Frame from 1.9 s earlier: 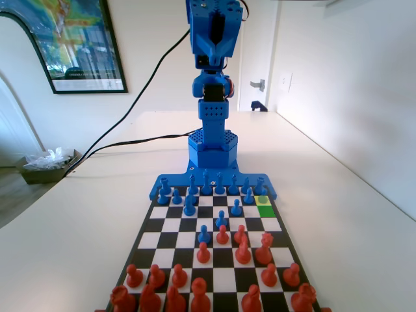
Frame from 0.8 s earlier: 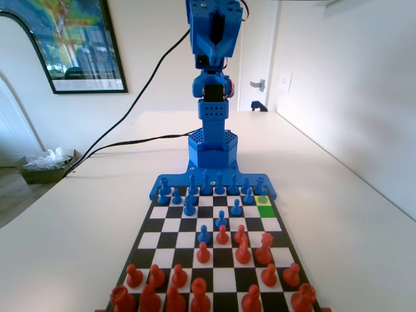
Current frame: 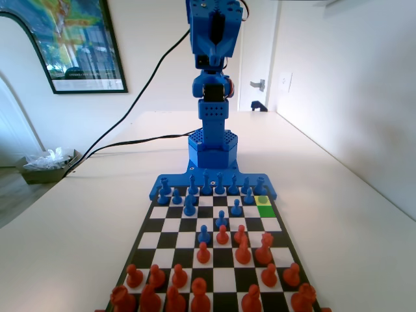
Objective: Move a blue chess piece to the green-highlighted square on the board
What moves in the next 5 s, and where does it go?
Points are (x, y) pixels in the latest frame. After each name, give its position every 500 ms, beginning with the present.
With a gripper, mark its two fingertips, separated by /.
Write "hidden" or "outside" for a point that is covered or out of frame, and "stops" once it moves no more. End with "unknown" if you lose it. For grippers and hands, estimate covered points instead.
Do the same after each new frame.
gripper: (210, 81)/(213, 81) (210, 80)/(210, 80) (227, 62)/(227, 62) (257, 115)/(257, 115) (269, 159)/(269, 159) (264, 184)/(268, 185) (264, 191)/(269, 192) (262, 197)/(267, 198) (260, 199)/(267, 201) (258, 203)/(265, 205) (259, 204)/(265, 206)

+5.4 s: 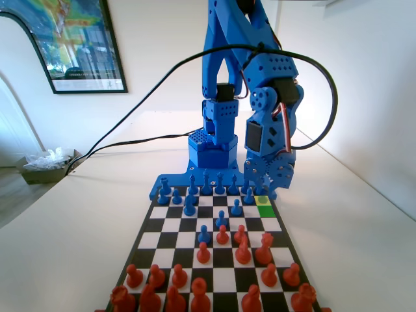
blue pawn: (263, 197) (267, 197) (271, 197) (268, 205) stops
gripper: (257, 204)/(260, 205) (257, 203)/(258, 203) (266, 206)/(268, 206) (263, 214)/(265, 215) (261, 216)/(263, 217) (260, 215)/(262, 216) (256, 215)/(272, 220) (271, 190)/(277, 191) (250, 109)/(250, 109) (216, 68)/(216, 68) (214, 60)/(214, 60)

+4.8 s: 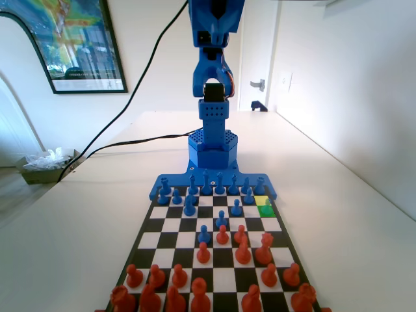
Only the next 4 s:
gripper: (213, 58)/(213, 58) (215, 72)/(215, 72) (210, 77)/(210, 77) stops

